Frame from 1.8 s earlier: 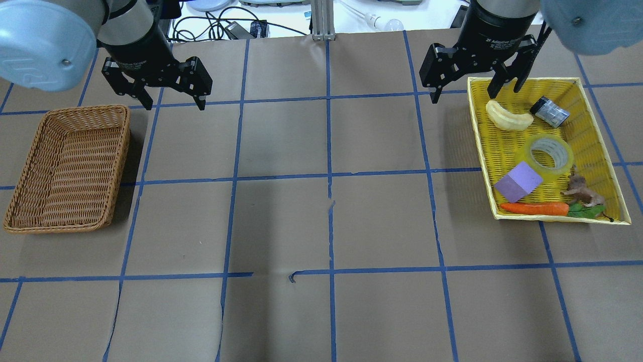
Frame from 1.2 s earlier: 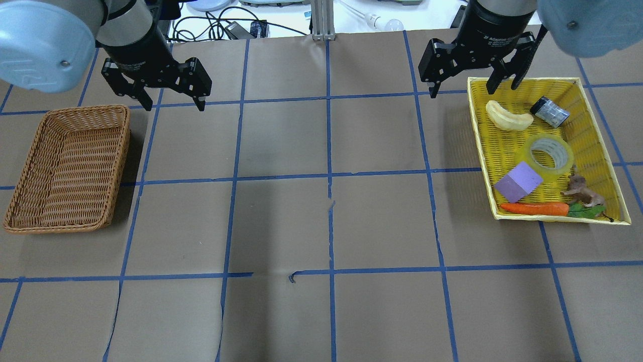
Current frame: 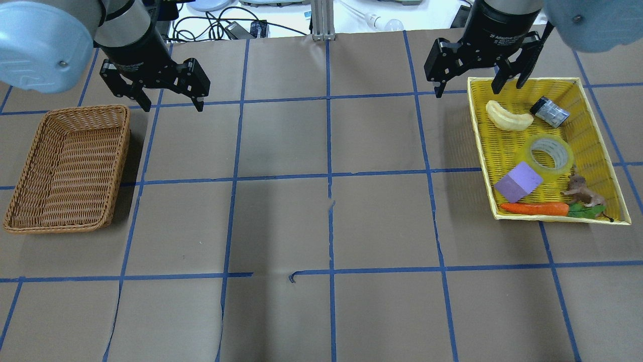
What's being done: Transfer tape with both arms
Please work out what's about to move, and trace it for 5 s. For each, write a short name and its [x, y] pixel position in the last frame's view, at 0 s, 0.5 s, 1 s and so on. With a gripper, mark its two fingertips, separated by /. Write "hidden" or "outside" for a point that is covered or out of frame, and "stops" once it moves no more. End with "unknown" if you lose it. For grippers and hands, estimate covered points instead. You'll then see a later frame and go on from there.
yellow tape roll: [548, 156] [548, 156] [548, 156] [548, 156] [548, 156] [548, 156] [548, 156] [548, 156] [548, 154] [548, 152] [539, 122]
robot's right gripper: [440, 94]/[492, 90] [444, 94]/[497, 91] [458, 84]/[510, 81] [466, 72]/[515, 67] [506, 72]/[553, 66] [543, 100]/[578, 85] [548, 138]/[575, 122] [548, 148]/[568, 137] [552, 151]/[561, 147] [562, 136]/[569, 133] [541, 101]/[549, 98]

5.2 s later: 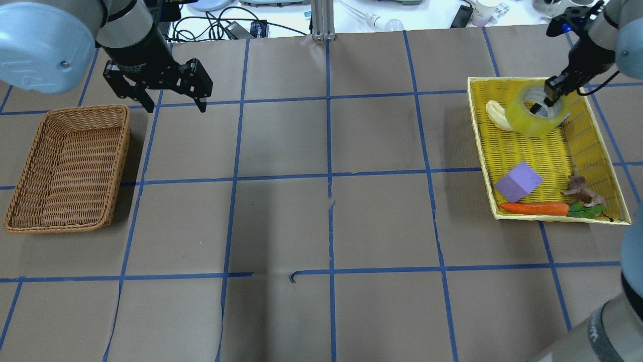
yellow tape roll: [535, 109] [395, 121] [346, 146] [334, 133] [334, 139] stops
robot's left gripper: [152, 110]/[200, 108] [151, 110]/[200, 108] [151, 111]/[199, 108] [151, 111]/[199, 108] [151, 111]/[199, 108] [151, 110]/[199, 108] [170, 102]/[217, 96] [239, 102]/[281, 97] [278, 110]/[314, 106] [287, 126]/[320, 122] [294, 136]/[325, 131]
robot's right gripper: [504, 96]/[512, 93] [405, 116]/[414, 115] [360, 144]/[368, 144] [350, 131]/[358, 131] [348, 136]/[357, 136] [340, 128]/[366, 126] [358, 105]/[400, 102] [423, 109]/[475, 105] [432, 109]/[484, 103] stops

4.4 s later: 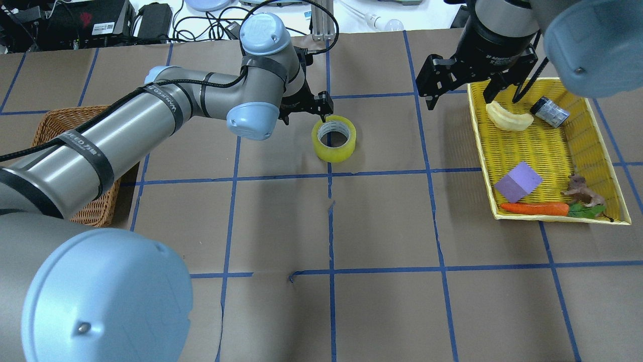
yellow tape roll: [334, 140] [332, 139] [330, 139] [329, 139] [246, 143] [161, 147] [77, 152] [76, 171] stops
robot's left gripper: [285, 122]/[319, 118] [294, 134]/[325, 130] [302, 140]/[319, 138] [287, 134]/[294, 134] [193, 120]/[201, 120] [96, 126]/[104, 127] [46, 160]/[54, 161] [46, 172]/[55, 173] [32, 137]/[64, 144] [65, 107]/[102, 112] [115, 88]/[159, 87]

